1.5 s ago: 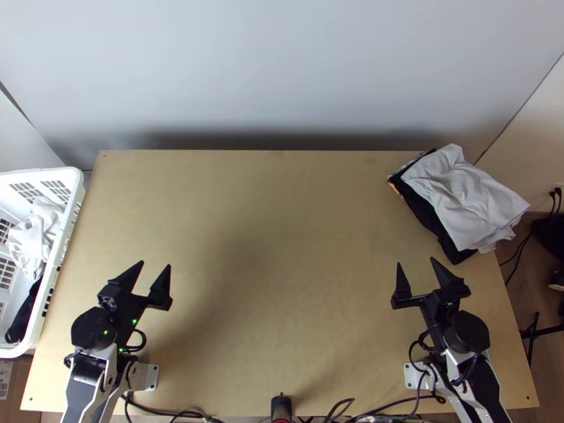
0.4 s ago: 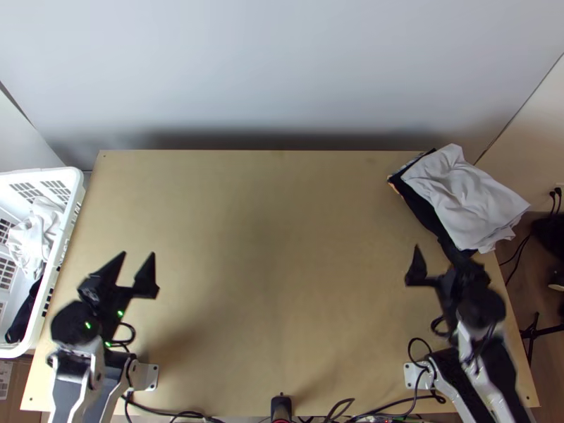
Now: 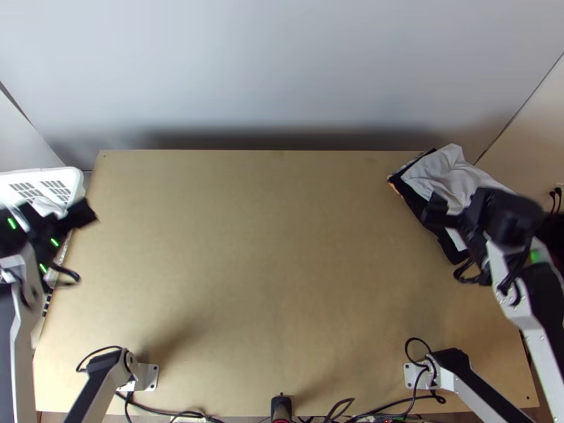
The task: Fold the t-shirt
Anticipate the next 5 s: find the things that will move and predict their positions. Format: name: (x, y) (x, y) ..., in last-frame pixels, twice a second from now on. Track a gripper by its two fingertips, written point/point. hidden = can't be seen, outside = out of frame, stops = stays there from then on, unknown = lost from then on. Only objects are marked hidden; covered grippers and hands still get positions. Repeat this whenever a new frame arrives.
dark navy t-shirt: hidden hidden (23, 315) (23, 315) (23, 314) (24, 304) (37, 242) (60, 191) (127, 235) (162, 247) (200, 245)
robot's left gripper: (55, 215)/(88, 199) outside/(6, 214) outside/(3, 264) (20, 310)/(40, 288) (39, 309)/(57, 288) (37, 281)/(37, 281) outside (85, 162)/(85, 162) (198, 221)/(198, 221) (278, 257)/(278, 257) (335, 245)/(340, 250)
robot's right gripper: (428, 190)/(470, 194) (423, 182)/(465, 183) (401, 205)/(440, 197) (402, 208)/(440, 201) (407, 206)/(446, 196) (408, 203)/(448, 192) (410, 208)/(450, 197) (412, 210)/(453, 198) (406, 218)/(445, 206) (396, 230)/(432, 216) (392, 240)/(426, 226)

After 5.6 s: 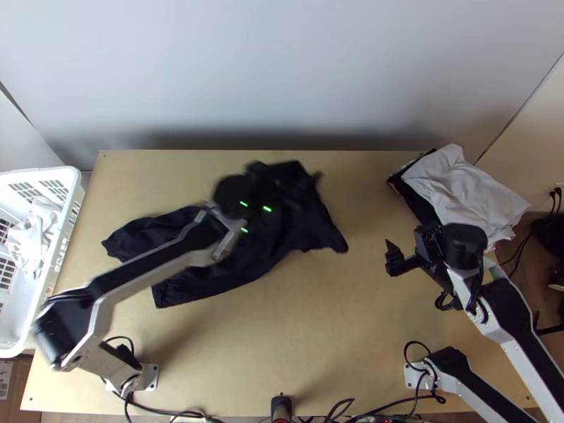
dark navy t-shirt: (234, 241) (225, 248) stops
robot's left gripper: (293, 160)/(320, 172) (218, 155)/(248, 161) (152, 177)/(186, 180) (127, 186)/(161, 185) (116, 185)/(150, 182) (99, 184)/(133, 178) (90, 181)/(125, 174) (90, 181)/(124, 174) (88, 185)/(120, 176) (84, 192)/(114, 181) (88, 201)/(116, 189)
robot's right gripper: (381, 241)/(415, 225) (355, 240)/(386, 219) (293, 287)/(305, 251) (247, 288)/(254, 253) (212, 288)/(217, 253) (217, 285)/(223, 253) (223, 280)/(229, 253) (224, 278)/(231, 249) (226, 269)/(229, 261) (231, 257)/(231, 256) (246, 220)/(246, 220)

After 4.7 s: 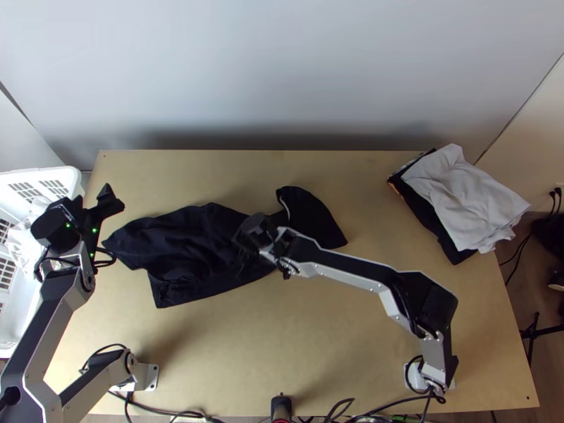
dark navy t-shirt: (225, 248) (224, 245) (224, 242) (229, 237) (231, 236) (231, 237) (232, 238) (232, 238) (232, 238) (232, 233) (231, 209)
robot's left gripper: (84, 197)/(113, 185) (89, 202)/(117, 190) (91, 202)/(120, 191) (96, 204)/(125, 193) (99, 214)/(123, 199) (114, 207)/(133, 188) (114, 210)/(131, 190) (122, 215)/(138, 194) (131, 212)/(138, 203) (132, 204)/(132, 204) (118, 145)/(118, 145)
robot's right gripper: (235, 246)/(236, 245) (256, 204)/(256, 204) (284, 185)/(284, 184) (305, 167)/(306, 167) (307, 166)/(308, 166) (309, 173)/(309, 173) (310, 176)/(310, 175) (308, 176)/(308, 176) (307, 178)/(307, 178) (308, 171)/(308, 170) (324, 135)/(325, 135)

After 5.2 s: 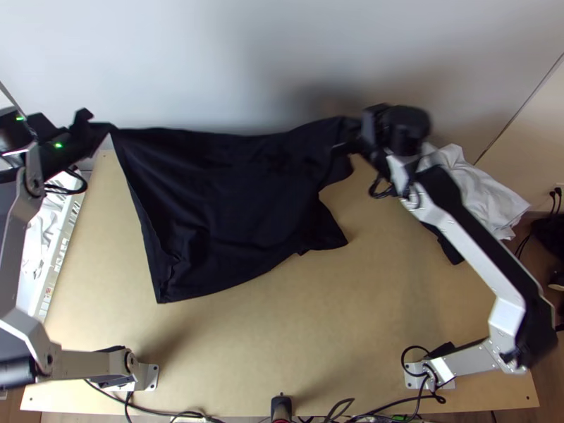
dark navy t-shirt: (231, 199) (273, 223) (316, 247) (295, 269) (318, 202) (316, 257) (300, 275) (283, 276) (282, 273) (282, 269) (280, 264)
robot's left gripper: (113, 125)/(113, 125) (75, 113)/(75, 113) (43, 170)/(43, 170) (76, 165)/(76, 165) (74, 148)/(74, 148) (55, 222)/(55, 222) (83, 186)/(83, 186) (170, 171)/(170, 171) (202, 170)/(202, 170) (202, 160)/(202, 160) (187, 159)/(187, 159)
robot's right gripper: (342, 114)/(342, 114) (439, 76)/(440, 76) (527, 143)/(528, 143) (455, 162)/(456, 161) (466, 135)/(467, 135) (543, 178)/(544, 178) (471, 175)/(471, 175) (374, 191)/(375, 191) (367, 181)/(368, 181) (368, 170)/(369, 169) (370, 168)/(370, 168)

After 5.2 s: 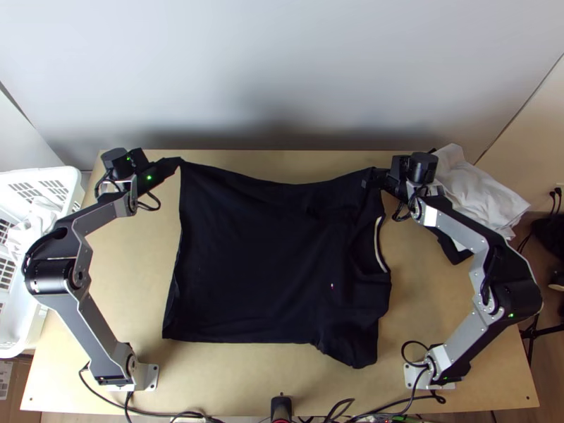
dark navy t-shirt: (279, 262) (279, 263) (279, 264) (279, 269) (280, 277) (280, 284) stops
robot's left gripper: (182, 161)/(182, 161) (180, 173)/(180, 173) (179, 184)/(179, 184) (173, 195)/(173, 195) (170, 217)/(170, 217) (168, 237)/(168, 237) (171, 255)/(171, 255) (166, 257)/(179, 254) (157, 237)/(180, 240) (163, 251)/(185, 260) (165, 252)/(186, 263)
robot's right gripper: (370, 168)/(371, 168) (373, 170)/(374, 170) (377, 175)/(377, 175) (377, 184)/(378, 184) (380, 200)/(380, 200) (382, 229)/(383, 229) (376, 262)/(376, 262) (362, 272)/(389, 273) (356, 273)/(388, 270) (353, 329)/(371, 300) (356, 362)/(356, 323)

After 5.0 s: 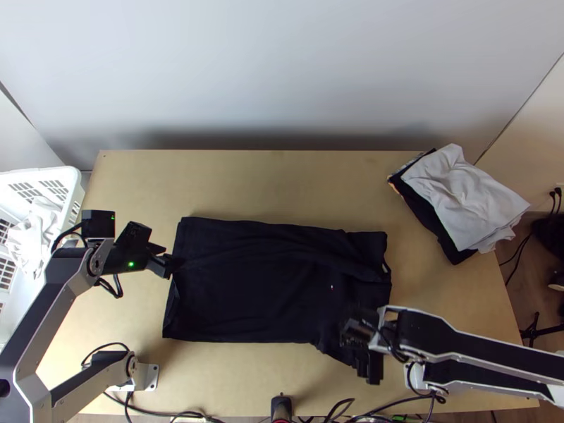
robot's left gripper: (165, 252)/(186, 263) (163, 246)/(185, 257) (158, 241)/(180, 250) (158, 242)/(180, 250) (153, 243)/(175, 251) (153, 243)/(176, 251) (149, 261)/(171, 269) (146, 301)/(172, 301) (161, 317)/(188, 315) (173, 315)/(188, 314) (181, 309)/(181, 309)
robot's right gripper: (356, 362)/(356, 323) (360, 380)/(354, 341) (346, 357)/(345, 355) (329, 341)/(329, 341) (325, 351)/(338, 319) (332, 346)/(351, 323) (354, 328)/(370, 300) (351, 340)/(372, 323) (352, 349)/(376, 338) (350, 351)/(373, 340) (349, 350)/(371, 339)

